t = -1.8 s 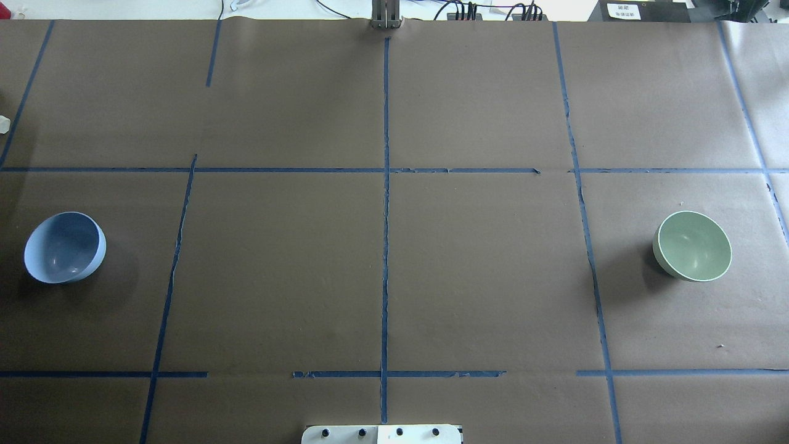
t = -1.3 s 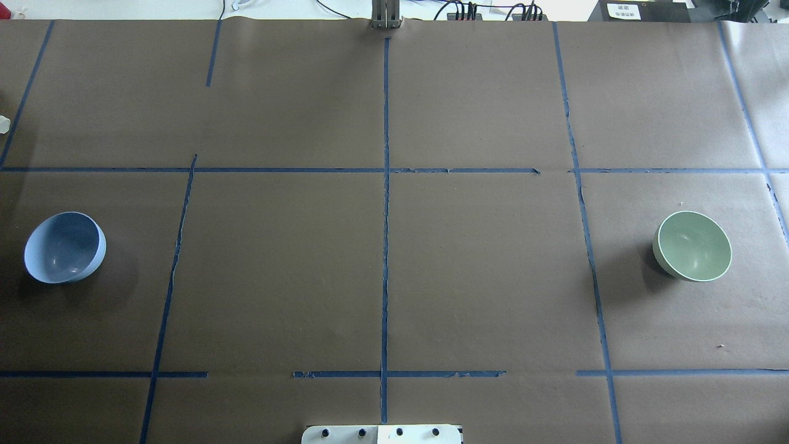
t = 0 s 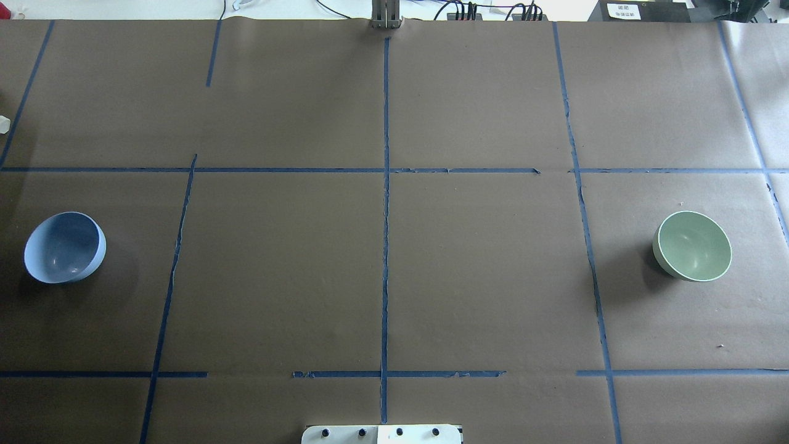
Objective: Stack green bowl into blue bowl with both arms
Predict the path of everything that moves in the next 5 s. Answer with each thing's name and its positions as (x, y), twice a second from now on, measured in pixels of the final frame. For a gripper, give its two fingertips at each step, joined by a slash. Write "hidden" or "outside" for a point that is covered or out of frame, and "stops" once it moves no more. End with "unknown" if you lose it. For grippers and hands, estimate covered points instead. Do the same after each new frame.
blue bowl: (65, 248) (71, 246) (76, 245) (81, 243) (189, 205) (287, 213) (334, 221) (358, 224) (378, 226) stops
robot's left gripper: outside (8, 238)/(52, 230) (31, 247)/(55, 244) (50, 251)/(52, 251) (135, 210)/(137, 209) (302, 237)/(305, 236) (348, 237)/(350, 236) (329, 231)/(360, 218) (244, 221)/(299, 206) (156, 212)/(218, 204) (132, 214)/(196, 208)
robot's right gripper: outside outside outside outside outside outside outside outside outside (740, 213)/(782, 222) (706, 239)/(747, 247)

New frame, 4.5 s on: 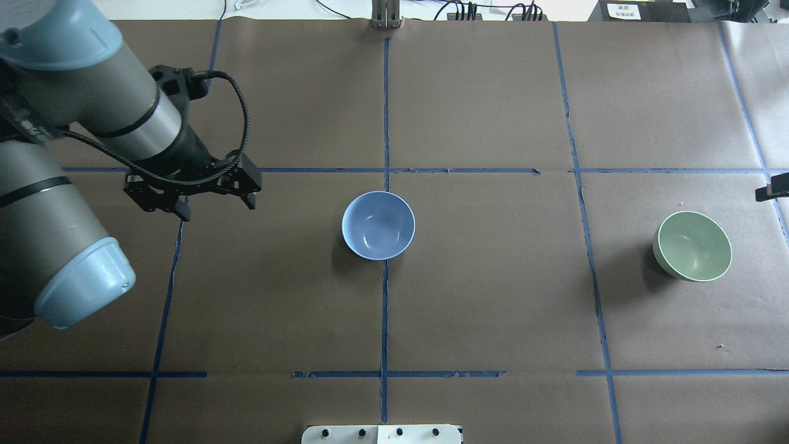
green bowl: (692, 247) (692, 247) (691, 247) (680, 240) (654, 219) (540, 216) (426, 213) (373, 216) (375, 215) (382, 223) (377, 223)
robot's left gripper: (158, 212)/(220, 204) (132, 214)/(196, 208) (129, 214)/(193, 208) (128, 214)/(191, 209) (101, 220)/(166, 216) (40, 206)/(108, 202) outside/(50, 189) outside/(38, 190) outside/(37, 192) outside/(36, 193) outside/(8, 183)
robot's right gripper: (742, 212)/(783, 221) (706, 238)/(747, 247) (708, 249)/(740, 256) (720, 254)/(722, 254) (689, 226)/(691, 226) (556, 165)/(558, 166) (433, 203)/(435, 203) (409, 226)/(411, 226) (413, 223)/(415, 223) (399, 214)/(430, 220) (445, 177)/(492, 185)

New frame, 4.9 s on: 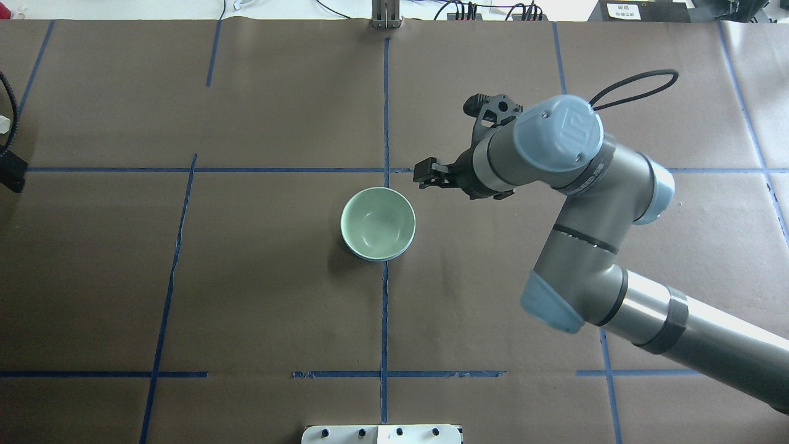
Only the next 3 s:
robot's left gripper: outside/(18, 186) outside outside outside outside outside outside
robot's right gripper: (429, 186)/(475, 196) (553, 147)/(603, 145) (736, 150)/(784, 140) outside outside outside outside

